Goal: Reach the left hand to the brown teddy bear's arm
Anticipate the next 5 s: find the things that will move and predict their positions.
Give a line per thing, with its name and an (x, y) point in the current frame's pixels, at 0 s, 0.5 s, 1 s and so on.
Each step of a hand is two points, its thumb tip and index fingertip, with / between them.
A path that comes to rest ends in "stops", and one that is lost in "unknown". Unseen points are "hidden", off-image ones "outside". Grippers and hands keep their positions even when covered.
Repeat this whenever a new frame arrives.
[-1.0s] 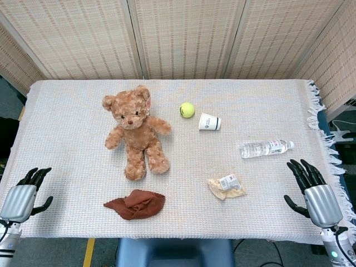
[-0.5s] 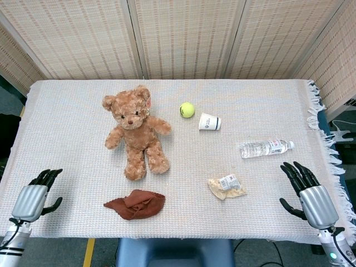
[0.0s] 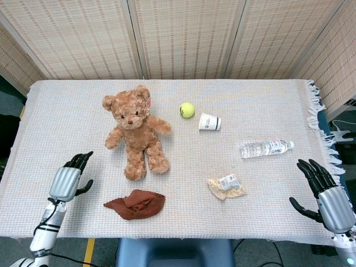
left robot hand: (92, 181)/(92, 152) (101, 163)/(97, 135) (105, 156)/(102, 137) (112, 154)/(107, 137) (120, 153)/(113, 133) (120, 150)/(113, 132) (116, 147)/(109, 132) (114, 148)/(107, 133) (113, 145)/(108, 130) (112, 151)/(106, 136) (116, 153)/(109, 137)
right robot hand: (290, 199)/(298, 164) (287, 201)/(290, 165) (287, 200)/(291, 164) (288, 201)/(291, 165) (288, 201)/(291, 165) (286, 202)/(289, 166) (284, 203)/(286, 166) stops

